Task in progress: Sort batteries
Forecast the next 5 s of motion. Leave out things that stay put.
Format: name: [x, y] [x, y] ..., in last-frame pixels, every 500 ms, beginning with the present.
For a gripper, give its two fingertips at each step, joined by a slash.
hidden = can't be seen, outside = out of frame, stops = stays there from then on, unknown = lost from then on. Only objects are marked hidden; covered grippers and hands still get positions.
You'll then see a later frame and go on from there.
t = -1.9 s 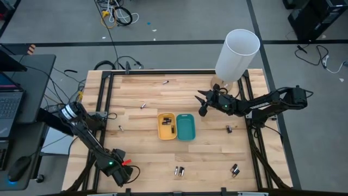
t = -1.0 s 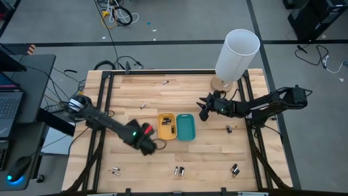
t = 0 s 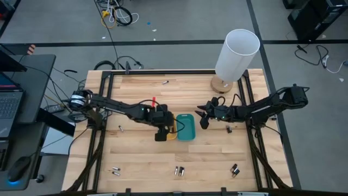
robot's left gripper: [170, 120]/[169, 130] [175, 116]/[173, 127] [181, 115]/[179, 126] [180, 137]/[175, 148] [187, 154]/[183, 166] [182, 163]/[179, 176] [183, 165]/[180, 180] stops
robot's right gripper: [195, 111]/[197, 107] [197, 109]/[199, 105] [199, 107]/[202, 103] [201, 113]/[203, 110] [202, 114]/[205, 111] stops

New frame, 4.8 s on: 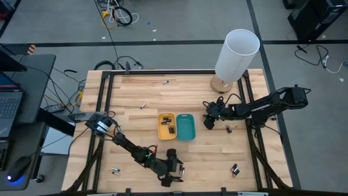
black battery: [181, 171] [181, 171] [179, 168] hidden hidden hidden hidden hidden hidden hidden [162, 129]
black battery: [228, 129] [228, 129] [228, 129] [228, 129] [228, 129] [228, 129] [228, 129] hidden hidden hidden [245, 142]
silver battery: [231, 128] [231, 128] [231, 128] [231, 128] [231, 128] [231, 128] [231, 128] hidden hidden [246, 141] [246, 143]
robot's left gripper: [183, 164]/[180, 178] [183, 164]/[181, 176] [181, 165]/[180, 175] [183, 155]/[182, 165] [175, 126]/[176, 135] [167, 120]/[169, 129] [165, 116]/[168, 127] [165, 113]/[168, 122] [167, 113]/[169, 122] [172, 110]/[174, 120] [173, 110]/[175, 120]
robot's right gripper: [203, 116]/[206, 111] [203, 116]/[206, 112] [203, 117]/[206, 112] [203, 117]/[206, 113] [204, 117]/[206, 112] [211, 118]/[214, 114] [222, 120]/[225, 116] [225, 127]/[229, 124] [224, 130]/[227, 127] [225, 131]/[228, 128] [238, 139]/[240, 135]

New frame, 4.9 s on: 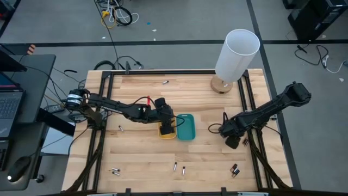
black battery: [245, 142] hidden hidden hidden hidden hidden hidden hidden hidden hidden [241, 134]
robot's left gripper: [172, 110]/[175, 120] [175, 109]/[177, 119] [175, 109]/[178, 119] [175, 109]/[178, 119] [175, 109]/[178, 119] [176, 109]/[179, 119] [177, 108]/[179, 118] [176, 108]/[179, 118] [176, 108]/[178, 119] [177, 107]/[180, 117] [179, 107]/[181, 117]
robot's right gripper: [235, 139]/[238, 136] [240, 141]/[242, 137] [240, 140]/[241, 135] [247, 140]/[247, 136] [243, 144]/[242, 139] [244, 145]/[244, 140] [242, 147]/[244, 143] [241, 148]/[245, 145] [243, 144]/[247, 142] [240, 139]/[243, 136] [235, 138]/[236, 133]

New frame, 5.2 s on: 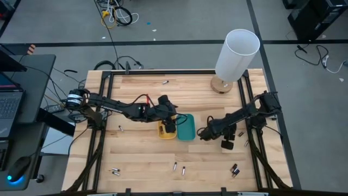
black battery: [241, 134] hidden hidden hidden hidden hidden hidden [183, 118] [168, 124] stops
robot's left gripper: [178, 107]/[181, 117] [176, 108]/[178, 118] [178, 107]/[181, 117] [175, 106]/[178, 116] [172, 107]/[175, 117] [169, 106]/[171, 115] [159, 106]/[161, 115] [161, 116]/[163, 124] [162, 122]/[163, 130] [161, 127]/[162, 136] [169, 129]/[169, 138]
robot's right gripper: [235, 135]/[235, 131] [235, 133]/[237, 128] [249, 133]/[248, 129] [242, 135]/[240, 131] [243, 135]/[241, 131] [241, 134]/[240, 133] [219, 128]/[219, 127] [182, 119]/[182, 118] [168, 125]/[168, 124] [170, 124]/[171, 116] [205, 142]/[205, 135]

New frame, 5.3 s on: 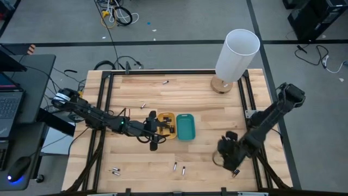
black battery: hidden hidden hidden hidden hidden hidden hidden [180, 136] [177, 136] [173, 136] [169, 137]
robot's left gripper: [170, 126]/[170, 135] [171, 121]/[172, 130] [171, 122]/[172, 130] [171, 122]/[172, 130] [171, 122]/[172, 130] [172, 121]/[173, 130] [170, 120]/[172, 128] [167, 119]/[169, 127] stops
robot's right gripper: [222, 157]/[222, 151] [235, 167]/[234, 162] [237, 167]/[236, 163] [234, 163]/[233, 158] [229, 163]/[228, 154] [222, 155]/[222, 152] [209, 150]/[209, 149] [186, 146]/[186, 144] [171, 130]/[171, 128] [169, 129]/[169, 123] [182, 135]/[181, 128]

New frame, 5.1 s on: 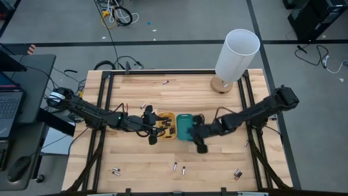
silver battery: [237, 173] hidden hidden hidden [228, 168] [222, 165] [214, 161] [206, 157] [202, 155] [197, 153] [196, 152]
robot's right gripper: [188, 141]/[187, 134] [215, 165]/[213, 158] [236, 179]/[234, 173] [242, 177]/[240, 173] [244, 180]/[241, 175] [241, 177]/[240, 172] [234, 180]/[239, 175] [232, 175]/[238, 172] [235, 174]/[238, 173] [234, 171]/[235, 171] [220, 148]/[221, 148]

